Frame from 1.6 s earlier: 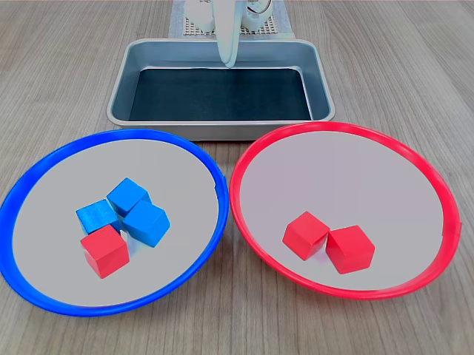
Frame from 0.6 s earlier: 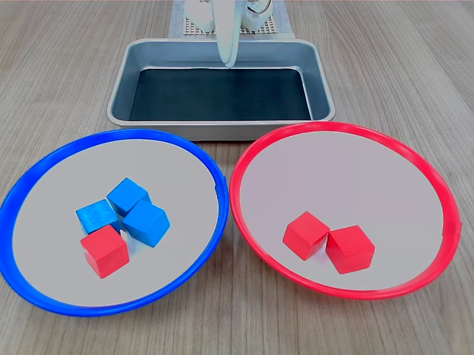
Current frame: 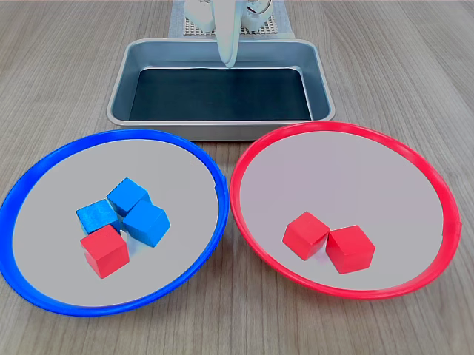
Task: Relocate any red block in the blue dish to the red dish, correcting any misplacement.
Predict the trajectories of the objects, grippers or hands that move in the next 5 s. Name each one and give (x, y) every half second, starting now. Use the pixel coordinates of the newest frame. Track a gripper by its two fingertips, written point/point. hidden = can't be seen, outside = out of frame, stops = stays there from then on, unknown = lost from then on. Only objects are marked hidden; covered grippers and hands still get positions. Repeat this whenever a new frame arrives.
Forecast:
red cube: (105, 251) (105, 251) (105, 251) (105, 251) (105, 251) (105, 251) (105, 251) (105, 251) (105, 251) (99, 249) (100, 232)
blue cube: (99, 220) (99, 220) (99, 220) (99, 220) (99, 220) (99, 220) (99, 220) (99, 220) (99, 220) (108, 213) (109, 211)
white robot gripper: (230, 67)/(226, 62) (229, 67)/(224, 63) (227, 68)/(223, 63) (200, 81)/(201, 79) (133, 113)/(147, 119) (66, 145)/(93, 158) (34, 178)/(71, 197) (53, 213)/(96, 236) (72, 248)/(121, 275) (82, 242)/(119, 269) (90, 220)/(121, 255)

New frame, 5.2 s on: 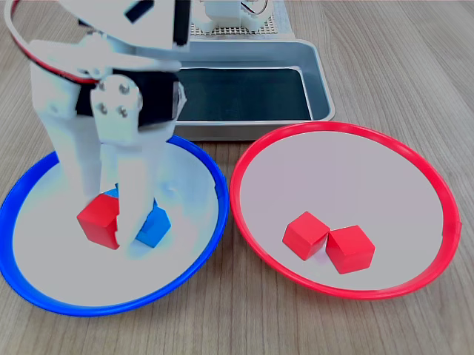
red cube: (102, 221) (217, 196) (333, 172) (324, 192) (333, 206) (337, 208) stops
white robot gripper: (93, 209)/(124, 246) (201, 194)/(241, 216) (308, 180)/(357, 185) (303, 197)/(345, 203) (313, 209)/(353, 214) (313, 175)/(375, 185) (300, 109)/(347, 110) (256, 32)/(262, 25) (235, 30)/(232, 24) (234, 51)/(230, 43) (232, 65)/(229, 57)

